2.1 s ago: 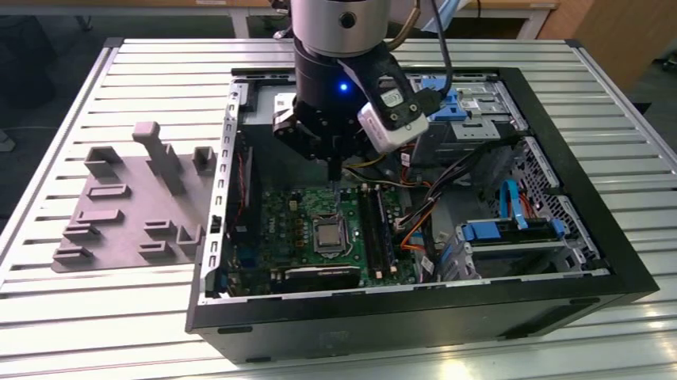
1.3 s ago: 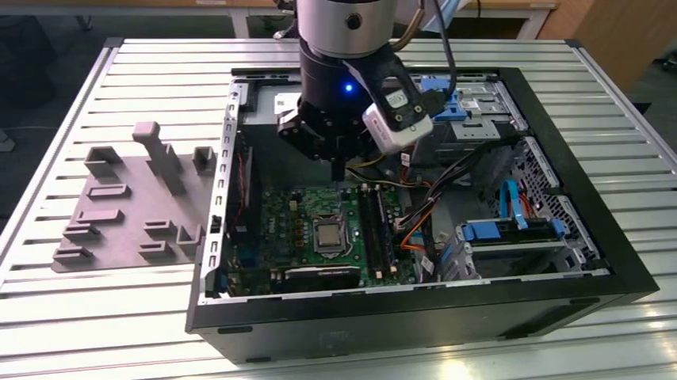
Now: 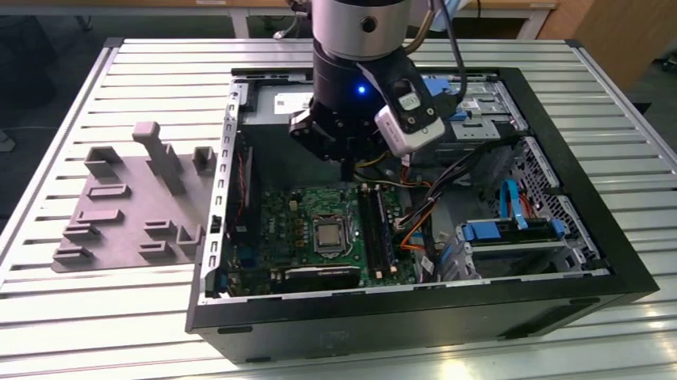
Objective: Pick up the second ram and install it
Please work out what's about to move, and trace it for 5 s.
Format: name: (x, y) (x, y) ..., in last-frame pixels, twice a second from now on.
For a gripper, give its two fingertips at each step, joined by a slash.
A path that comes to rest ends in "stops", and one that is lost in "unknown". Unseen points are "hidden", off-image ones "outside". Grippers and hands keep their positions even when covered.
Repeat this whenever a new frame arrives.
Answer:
RAM stick: (347, 184) (352, 185) (356, 186) (359, 187) (362, 188) (365, 189) (367, 190) (368, 192) stops
gripper: (348, 181)/(347, 181) (352, 181)/(351, 181) (357, 182)/(356, 182) (362, 182)/(360, 182) (364, 182)/(363, 182) (366, 183)/(365, 183) (367, 184)/(366, 184) (367, 185)/(366, 185) stops

